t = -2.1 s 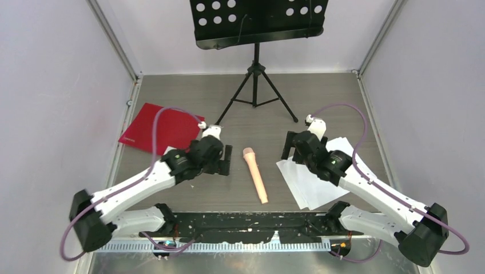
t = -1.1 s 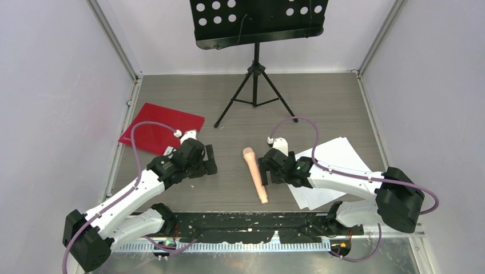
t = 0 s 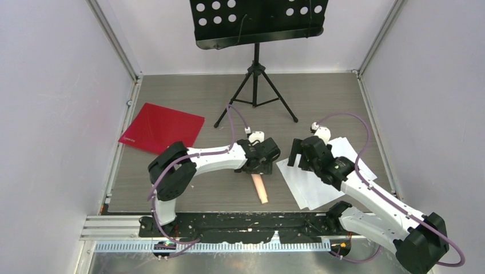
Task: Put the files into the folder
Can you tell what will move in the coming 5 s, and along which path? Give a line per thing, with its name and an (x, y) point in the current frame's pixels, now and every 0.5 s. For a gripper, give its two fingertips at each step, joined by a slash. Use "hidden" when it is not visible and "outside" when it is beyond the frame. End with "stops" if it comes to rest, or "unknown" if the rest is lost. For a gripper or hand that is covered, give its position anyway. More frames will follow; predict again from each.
peach toy microphone: (255, 175) (238, 176) (189, 168) (154, 185) (151, 179) (149, 184) stops
robot's left gripper: (243, 170)/(265, 171) (235, 174)/(241, 174) (189, 166)/(194, 163) (153, 187)/(154, 182) (141, 191)/(148, 171) (146, 159)/(159, 140) (150, 158)/(159, 140) (133, 145)/(139, 127) (153, 157)/(158, 141) (164, 148)/(164, 146) (171, 150)/(172, 150)
robot's right gripper: (291, 158)/(312, 161) (290, 160)/(311, 163) (286, 158)/(307, 160) (279, 156)/(299, 157) (277, 156)/(298, 156) (276, 156)/(296, 156) (275, 155)/(295, 156) (268, 153)/(287, 153) (264, 152)/(283, 152) stops

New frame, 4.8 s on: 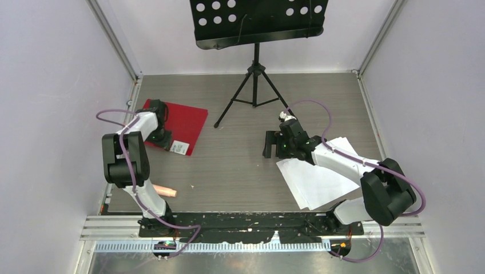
peach toy microphone: (147, 186) (147, 186) (147, 186) (147, 186) (147, 186) (146, 188) (142, 197) (145, 192) stops
red folder: (168, 126) (168, 126) (168, 126) (168, 126) (167, 139) (169, 159) (171, 164) stops
robot's left gripper: (168, 149)/(168, 149) (154, 106)/(160, 96) (154, 97)/(157, 84) (156, 100)/(154, 82) (167, 115)/(166, 97) (181, 135)/(186, 117) (160, 124)/(167, 105) (138, 154)/(140, 135) (132, 162)/(133, 144) (128, 159)/(128, 156) (127, 164)/(127, 164)
robot's right gripper: (264, 154)/(283, 153) (262, 152)/(281, 152) (259, 152)/(277, 151) (256, 154)/(274, 152) (258, 156)/(276, 155) (262, 161)/(280, 160) (265, 162)/(283, 162) (265, 164)/(282, 163) (264, 166)/(281, 165) stops

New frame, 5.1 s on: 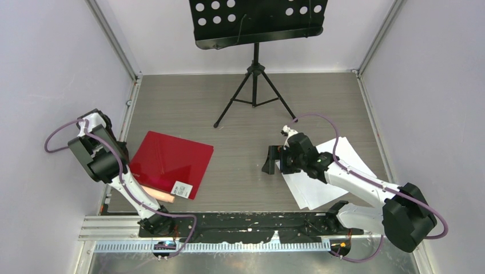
peach toy microphone: (145, 192) (145, 192) (145, 192) (145, 192) (145, 192) (145, 192) (145, 192) (143, 196) (143, 196) (148, 187) (153, 178)
red folder: (171, 164) (171, 164) (171, 164) (171, 164) (171, 164) (171, 164) (171, 164) (175, 166) (195, 167) (222, 171) (233, 174)
robot's left gripper: (127, 165)/(127, 165) (129, 166)/(130, 163) (126, 169)/(135, 151) (124, 170)/(134, 151) (120, 175)/(135, 159) (129, 146)/(149, 141) (129, 153)/(146, 142) (137, 165)/(153, 153) (159, 160)/(178, 152) (194, 150)/(212, 147) (184, 138)/(205, 133)
robot's right gripper: (263, 170)/(280, 168) (263, 172)/(280, 170) (259, 169)/(277, 167) (257, 168)/(274, 166) (257, 165)/(274, 161) (257, 165)/(274, 161) (258, 166)/(275, 161) (258, 166)/(274, 161) (254, 170)/(271, 165) (249, 178)/(267, 173) (254, 154)/(274, 151)

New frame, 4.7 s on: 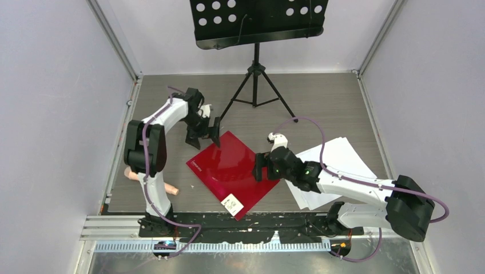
red folder: (233, 174) (233, 174) (233, 174) (238, 171) (238, 171) (238, 171) (239, 171) (240, 172) (240, 171) (241, 171) (244, 168)
robot's left gripper: (200, 148)/(219, 145) (191, 153)/(212, 147) (199, 182)/(218, 173) (207, 174)/(224, 164) (196, 136)/(216, 129) (199, 145)/(218, 141) (201, 149)/(219, 145) (203, 150)/(221, 146) stops
robot's right gripper: (253, 171)/(272, 167) (251, 157)/(269, 153) (249, 171)/(267, 166) (243, 178)/(261, 173) (240, 206)/(257, 205) (227, 205)/(241, 212) (240, 194)/(248, 203) (239, 202)/(250, 211) (233, 205)/(241, 216) (238, 198)/(242, 209) (238, 191)/(246, 200)

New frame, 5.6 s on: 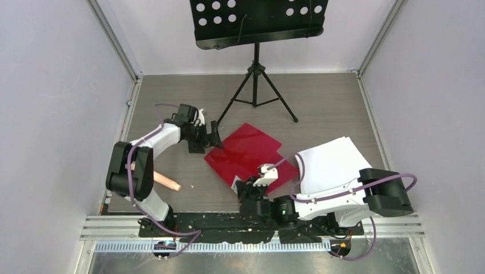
red folder: (251, 162) (257, 161) (257, 164) (257, 167) (257, 169) (250, 168) (248, 168) (251, 167) (243, 171) stops
robot's left gripper: (206, 152)/(223, 147) (189, 143)/(207, 133) (190, 145)/(207, 134) (185, 152)/(203, 142) (206, 157)/(206, 156) (204, 155)/(204, 154) (191, 154)/(205, 149) (186, 122)/(209, 121) (201, 133)/(219, 131) (203, 162)/(217, 158) (224, 174)/(227, 173)
robot's right gripper: (238, 181)/(238, 181) (244, 180)/(244, 180) (246, 187)/(246, 186) (245, 189)/(245, 189) (242, 191)/(247, 188) (252, 204)/(270, 189) (251, 178)/(272, 168) (262, 171)/(280, 167) (231, 169)/(251, 163) (237, 168)/(248, 163) (243, 166)/(254, 160)

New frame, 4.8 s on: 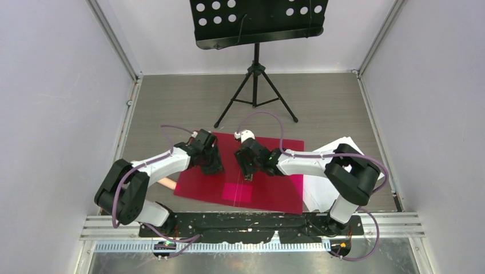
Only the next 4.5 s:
robot's left gripper: (218, 172)/(224, 170) (231, 176)/(232, 175) (230, 176)/(232, 175) (219, 173)/(238, 167) (223, 176)/(242, 169) stops
robot's right gripper: (241, 168)/(251, 162) (247, 170)/(260, 165) (249, 175)/(255, 173) (254, 172)/(256, 171) (254, 173)/(255, 172) (246, 176)/(257, 172) (250, 169)/(261, 166) (255, 175)/(262, 173) (255, 176)/(260, 175) (255, 172)/(256, 172)

